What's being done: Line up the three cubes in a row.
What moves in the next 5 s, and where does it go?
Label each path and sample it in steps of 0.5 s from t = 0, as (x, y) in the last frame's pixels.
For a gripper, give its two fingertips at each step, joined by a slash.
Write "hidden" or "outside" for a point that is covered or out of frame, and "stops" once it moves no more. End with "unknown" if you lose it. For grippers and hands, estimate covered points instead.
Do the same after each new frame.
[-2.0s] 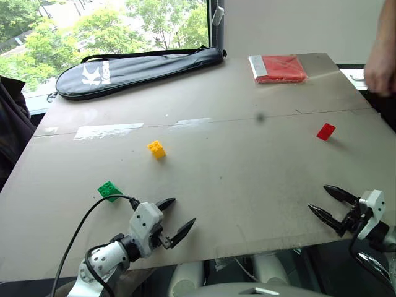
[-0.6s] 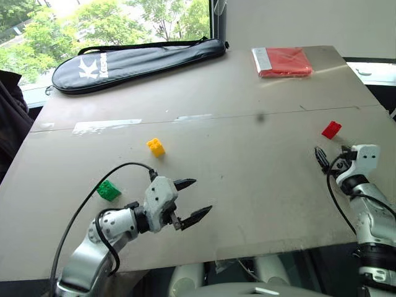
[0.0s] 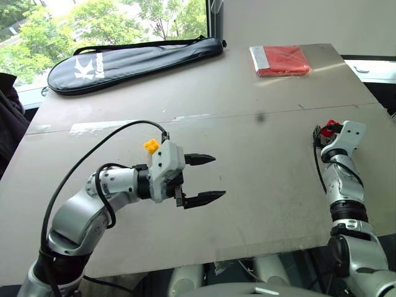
red toy cube: (329, 130) (314, 130) (295, 149) (288, 160) (277, 168) stops
green toy cube: hidden hidden hidden hidden hidden hidden hidden (109, 189) (109, 189) (115, 186) (147, 168)
left gripper: (216, 159)/(226, 192) (212, 165)/(223, 197) (209, 170)/(220, 201) (207, 171)/(217, 202) (207, 174)/(216, 206) (205, 178)/(212, 210) (151, 191)/(174, 204) (96, 210)/(133, 205) (95, 194)/(130, 187) (103, 185)/(135, 180) (139, 168)/(161, 168)
right gripper: (317, 125)/(337, 127) (308, 134)/(321, 131) (288, 154)/(302, 150) (281, 165)/(294, 160) (266, 173)/(283, 167) (257, 174)/(284, 168) (275, 193)/(286, 169) (285, 203)/(284, 168) (282, 198)/(282, 163) (286, 203)/(287, 167) (290, 205)/(292, 170)

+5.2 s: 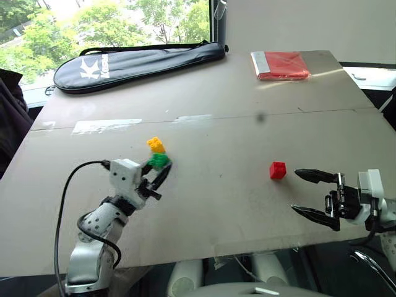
green toy cube: (159, 161) (235, 173) (253, 173) stops
yellow toy cube: (157, 147) (157, 147) (157, 147) (157, 147) (157, 147) (157, 147) (157, 147) (158, 146) (161, 144) (165, 143) (189, 153)
left gripper: (153, 161)/(171, 163) (237, 166)/(242, 181) (255, 166)/(258, 182) (259, 164)/(260, 185) (256, 159)/(256, 184) (247, 155)/(248, 181) (208, 145)/(218, 166) (159, 132)/(183, 142) (160, 138)/(179, 143) (160, 144)/(175, 144) (185, 153)/(195, 159)
right gripper: (291, 206)/(294, 171) (294, 198)/(304, 170) (297, 198)/(309, 172) (298, 199)/(309, 173) (297, 199)/(309, 172) (297, 199)/(308, 172) (299, 199)/(309, 171) (301, 196)/(310, 169) stops

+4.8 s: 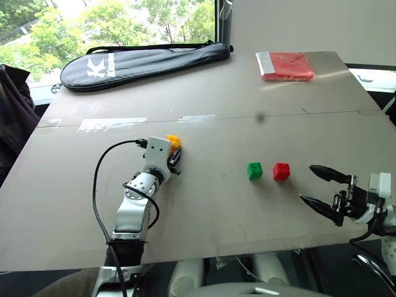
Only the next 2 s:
yellow toy cube: (173, 143) (212, 169) (227, 174) stops
left gripper: (168, 145)/(181, 147) (211, 166)/(215, 177) (226, 169)/(229, 182) (227, 163)/(228, 186) (223, 160)/(225, 186)

